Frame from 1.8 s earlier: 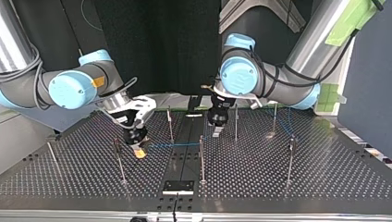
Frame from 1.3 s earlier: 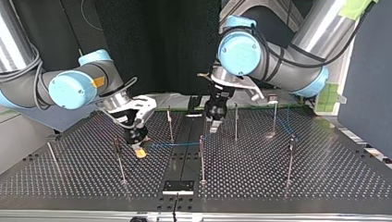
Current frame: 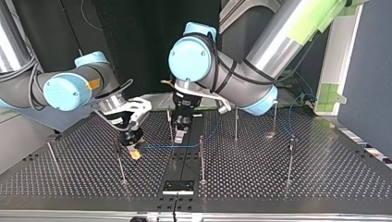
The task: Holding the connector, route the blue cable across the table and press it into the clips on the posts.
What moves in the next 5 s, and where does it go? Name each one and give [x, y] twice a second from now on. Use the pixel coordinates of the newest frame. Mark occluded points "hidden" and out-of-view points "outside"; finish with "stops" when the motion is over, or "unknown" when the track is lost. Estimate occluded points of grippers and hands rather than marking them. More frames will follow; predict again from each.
blue cable with connector: [225, 118] [225, 118] [225, 119] [224, 119] [224, 120] [224, 120] [219, 117] [220, 115] [214, 108] [216, 112] [215, 114]
robot's left gripper: [179, 136] [172, 145] [175, 148] [179, 145] [182, 135] [182, 124] [184, 114] [185, 99] [182, 106] [183, 109] [182, 118]
robot's right gripper: [140, 149] [140, 149] [139, 149] [141, 148] [144, 136] [145, 121] [147, 110] [148, 107] [151, 100] [148, 104] [145, 107]

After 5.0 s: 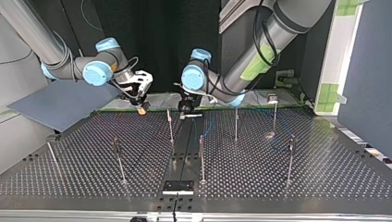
robot's left gripper: [182, 118] [186, 126] [188, 125] [186, 116] [172, 103] [158, 103] [150, 100] [150, 107] [147, 119] [150, 116] [148, 119]
robot's right gripper: [145, 107] [140, 112] [134, 114] [131, 114] [127, 116] [125, 116] [122, 117] [123, 117] [123, 117] [124, 117] [119, 122]

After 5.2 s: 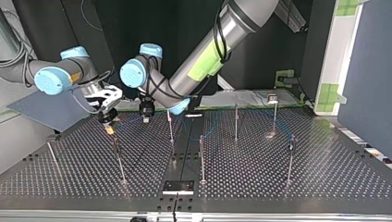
blue cable with connector: [217, 119] [217, 123] [217, 123] [216, 124] [215, 125] stops
robot's left gripper: [146, 122] [135, 125] [130, 128] [128, 134] [135, 149] [137, 152] [141, 155] [139, 143] [140, 136] [128, 132] [133, 137]
robot's right gripper: [115, 127] [96, 138] [89, 138] [88, 140] [88, 141] [84, 144] stops

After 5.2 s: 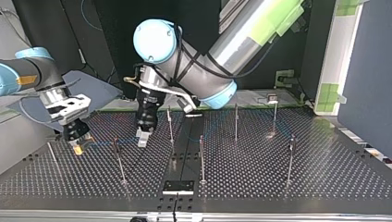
robot's left gripper: [142, 141] [157, 127] [166, 103] [173, 100] [177, 97] [183, 80] [198, 70] [219, 66] [223, 58] stops
robot's right gripper: [86, 146] [88, 146] [88, 146] [88, 145] [90, 145] [90, 145] [90, 145] [93, 144] stops

